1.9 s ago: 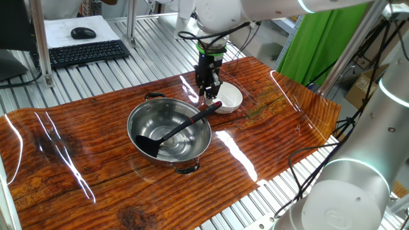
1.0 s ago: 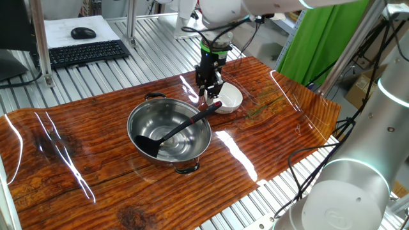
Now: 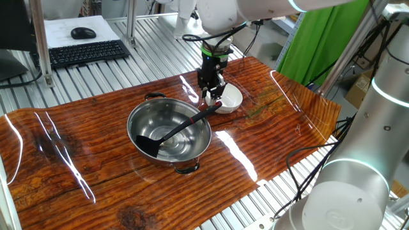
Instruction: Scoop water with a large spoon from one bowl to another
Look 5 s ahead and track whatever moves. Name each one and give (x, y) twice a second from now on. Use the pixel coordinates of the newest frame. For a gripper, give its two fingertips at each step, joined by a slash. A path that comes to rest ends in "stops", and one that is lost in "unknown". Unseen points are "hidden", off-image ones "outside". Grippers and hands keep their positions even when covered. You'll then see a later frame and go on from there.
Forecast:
gripper: (204, 96)/(211, 103) (204, 99)/(211, 106) (204, 103)/(211, 109) (204, 104)/(210, 111) (203, 105)/(209, 112) (203, 106)/(210, 113) (205, 109)/(211, 116) stops

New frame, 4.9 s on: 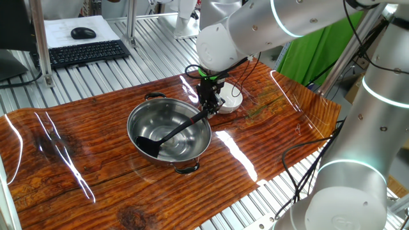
black ladle with red accents: (176, 132) (177, 131) (178, 130) (179, 129) (181, 128) (182, 126) (182, 124) (181, 122) (182, 121) stops
gripper: (205, 111)/(209, 115) (206, 110)/(210, 114) (206, 108)/(210, 112) (208, 105)/(212, 108) (209, 102)/(213, 106) (209, 100)/(213, 104) (209, 97)/(213, 101) (209, 94)/(213, 97) (209, 91)/(213, 94) (209, 90)/(213, 93) (208, 87)/(213, 90)

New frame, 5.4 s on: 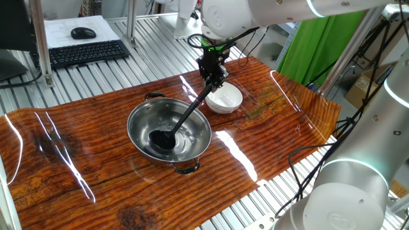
black ladle with red accents: (183, 118) (184, 118) (185, 118) (187, 116) (188, 115) (189, 115) (191, 115) (192, 114) (193, 113) (194, 111) (195, 111)
gripper: (208, 86)/(213, 89) (208, 86)/(213, 89) (208, 85)/(213, 88) (209, 82)/(214, 86) (210, 80)/(215, 83) (210, 79)/(215, 82) (210, 78)/(215, 81) (210, 76)/(216, 79) (211, 75)/(216, 77) stops

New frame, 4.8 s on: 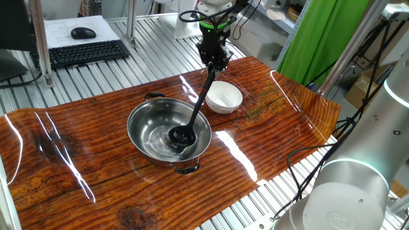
black ladle with red accents: (195, 111) (195, 111) (195, 112) (195, 113) (195, 114) (195, 114) (193, 116) (191, 118) (190, 119) stops
gripper: (211, 72)/(216, 74) (211, 72)/(216, 74) (210, 74)/(216, 77) (211, 76)/(216, 79) (210, 76)/(216, 79) (210, 78)/(216, 80) (210, 79)/(215, 82) (208, 81)/(214, 84) (208, 82)/(213, 85) (207, 83)/(212, 86) (204, 85)/(210, 88)

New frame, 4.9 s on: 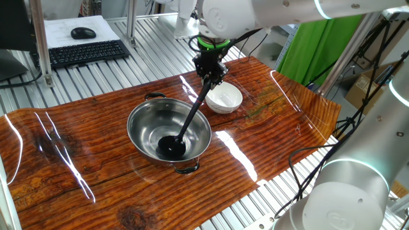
black ladle with red accents: (188, 121) (186, 121) (184, 122) (183, 122) (183, 122) (183, 122) (182, 124) stops
gripper: (206, 84)/(211, 87) (204, 85)/(209, 88) (203, 86)/(208, 89) (201, 86)/(206, 89) (201, 87)/(206, 90) (201, 87)/(206, 90) (200, 87)/(206, 90) (198, 87)/(207, 92) (195, 90)/(204, 95) (194, 91)/(202, 97) (193, 96)/(202, 102)

